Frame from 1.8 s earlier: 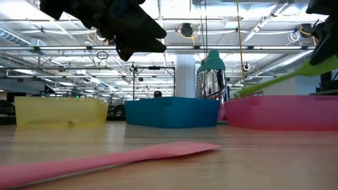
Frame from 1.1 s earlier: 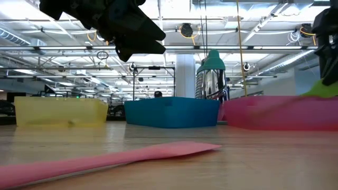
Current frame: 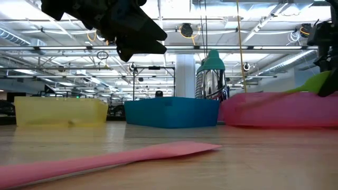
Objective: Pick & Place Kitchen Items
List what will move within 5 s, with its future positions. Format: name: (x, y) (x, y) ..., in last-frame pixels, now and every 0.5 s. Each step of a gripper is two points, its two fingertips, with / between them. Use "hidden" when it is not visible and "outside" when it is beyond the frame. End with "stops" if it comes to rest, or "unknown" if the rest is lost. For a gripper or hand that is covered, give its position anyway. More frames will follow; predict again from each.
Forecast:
green spatula: (289, 93) (292, 101) hidden hidden hidden hidden hidden hidden hidden hidden hidden
pink spatula: (103, 162) (103, 162) (103, 162) (103, 162) (103, 162) (103, 162) (103, 162) (103, 162) (103, 162) (105, 162) (116, 165)
robot's left gripper: (166, 50)/(165, 38) (166, 51)/(166, 40) (166, 51)/(166, 40) (166, 51)/(166, 40) (165, 50)/(165, 37) (151, 35)/(146, 14) (127, 15)/outside (103, 31)/outside (77, 108)/(24, 100) (8, 143)/outside outside
robot's right gripper: (317, 94)/(315, 94) (314, 93)/(314, 93) (314, 115)/(314, 115) (305, 109)/(303, 106) (270, 64)/(266, 66) (251, 4)/(241, 17) (245, 9)/(233, 25) (240, 12)/(228, 30) (240, 9)/(228, 26) (243, 4)/(229, 22) (242, 4)/(229, 22)

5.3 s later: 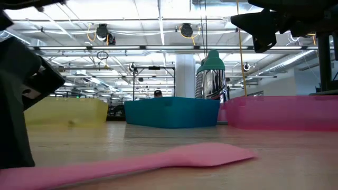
pink spatula: (121, 166) (121, 167) (121, 166) (122, 166) (123, 163) (128, 161) (140, 150) (156, 128) (164, 99) (228, 65) (268, 54)
robot's left gripper: outside outside outside outside outside outside (86, 189)/outside (102, 118)/(93, 117) (120, 45)/(116, 37) (117, 49)/(113, 42) (117, 49)/(114, 41)
robot's right gripper: (243, 6)/(229, 24) outside/(236, 19) (222, 90)/(191, 95) (214, 177)/(184, 162) outside/(199, 183) outside/(219, 188) outside (248, 137)/(244, 137) (261, 108)/(261, 108) (274, 46)/(274, 46) (293, 40)/(293, 40)

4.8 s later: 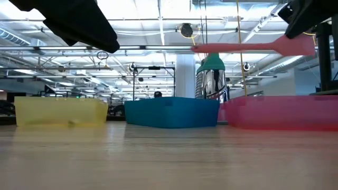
pink spatula: (255, 46) (295, 69) (299, 98) hidden hidden hidden hidden hidden hidden hidden hidden
robot's left gripper: (117, 49)/(113, 41) (118, 49)/(114, 41) (120, 49)/(117, 42) (130, 53)/(128, 47) (139, 39)/(138, 31) outside outside outside (118, 20)/(117, 17) (99, 23)/(98, 20) (89, 29)/(87, 26)
robot's right gripper: (285, 38)/(285, 38) (310, 55)/(310, 55) (324, 78)/(324, 78) (324, 102)/(324, 102) (323, 102)/(319, 101) (307, 76)/(303, 76) outside/(253, 2) outside (238, 17)/(238, 18) (251, 21)/(251, 21) (261, 24)/(261, 24)

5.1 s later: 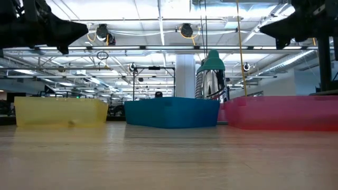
robot's left gripper: (89, 30)/(87, 27) (88, 36)/(86, 33) (89, 51)/(86, 48) (88, 58)/(86, 55) stops
robot's right gripper: (261, 27)/(261, 27) (260, 49)/(260, 49) (259, 54)/(259, 54) stops

